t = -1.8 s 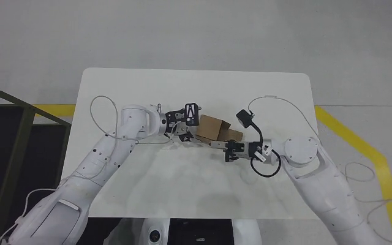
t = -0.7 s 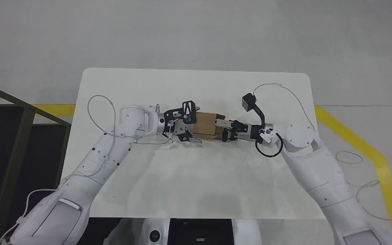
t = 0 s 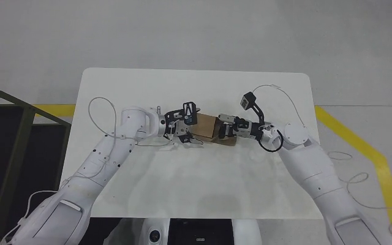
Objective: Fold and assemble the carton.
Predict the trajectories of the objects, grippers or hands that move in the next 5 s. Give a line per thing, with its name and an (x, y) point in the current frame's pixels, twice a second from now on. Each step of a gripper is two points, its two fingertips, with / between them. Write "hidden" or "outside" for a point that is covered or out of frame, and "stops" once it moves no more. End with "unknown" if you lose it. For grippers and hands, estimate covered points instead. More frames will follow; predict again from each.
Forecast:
robot's right gripper: (220, 116)/(216, 130) (214, 111)/(211, 126) (219, 109)/(215, 125) (232, 105)/(229, 116) (221, 114)/(220, 122) (216, 120)/(214, 129) (210, 114)/(209, 128) (224, 111)/(220, 122) (222, 122)/(218, 131) (214, 117)/(212, 128) (209, 116)/(206, 129)

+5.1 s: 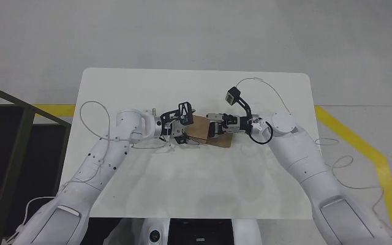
robot's left gripper: (194, 110)/(199, 145) (192, 110)/(197, 145) (192, 111)/(198, 145) (191, 110)/(196, 145) (189, 109)/(196, 143) (182, 100)/(191, 134) (182, 101)/(191, 135) (182, 101)/(191, 135) (182, 101)/(191, 135) (183, 103)/(187, 139) (183, 100)/(181, 137)
robot's right gripper: (208, 116)/(206, 129) (206, 115)/(204, 128) (206, 116)/(205, 129) (205, 116)/(201, 129) (213, 118)/(210, 129) (224, 121)/(219, 131) stops

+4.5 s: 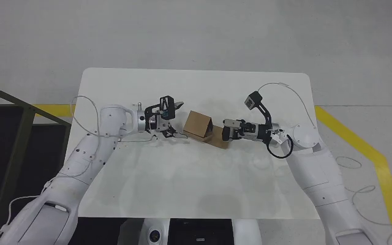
brown cardboard carton: (205, 129) (205, 129) (206, 130) (205, 129) (203, 129) (201, 127) (198, 125) (194, 125) stops
robot's left gripper: (183, 103)/(187, 139) (183, 100)/(181, 137) (191, 101)/(188, 138) (193, 100)/(190, 137) (195, 101)/(191, 137) (195, 103)/(191, 138) (195, 103)/(191, 139) (196, 105)/(191, 140) stops
robot's right gripper: (225, 122)/(220, 132) (225, 122)/(220, 132) (228, 127)/(225, 138) (226, 128)/(227, 142) (222, 127)/(223, 142) (216, 123)/(216, 139) (213, 119)/(210, 133) (207, 118)/(204, 130) (205, 120)/(204, 130) (203, 122)/(204, 128) (208, 124)/(209, 129)

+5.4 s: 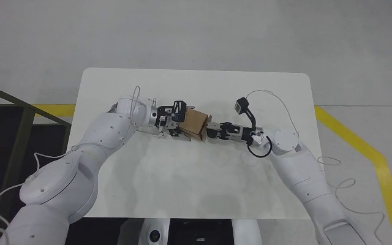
robot's left gripper: (194, 107)/(190, 141) (194, 108)/(190, 142) (194, 108)/(190, 142) (195, 109)/(191, 143) (196, 109)/(191, 143) (196, 109)/(191, 143) (197, 110)/(191, 143) (196, 108)/(191, 142) (188, 101)/(186, 137) (167, 82)/(171, 123) (138, 64)/(155, 103)
robot's right gripper: (207, 124)/(207, 129) (206, 126)/(207, 129) (208, 126)/(209, 129) (205, 126)/(206, 129) (205, 125)/(208, 128) (210, 125)/(212, 128) (209, 125)/(209, 125) (207, 124)/(207, 124) (216, 121)/(218, 124) (234, 112)/(235, 109) (260, 89)/(264, 82)

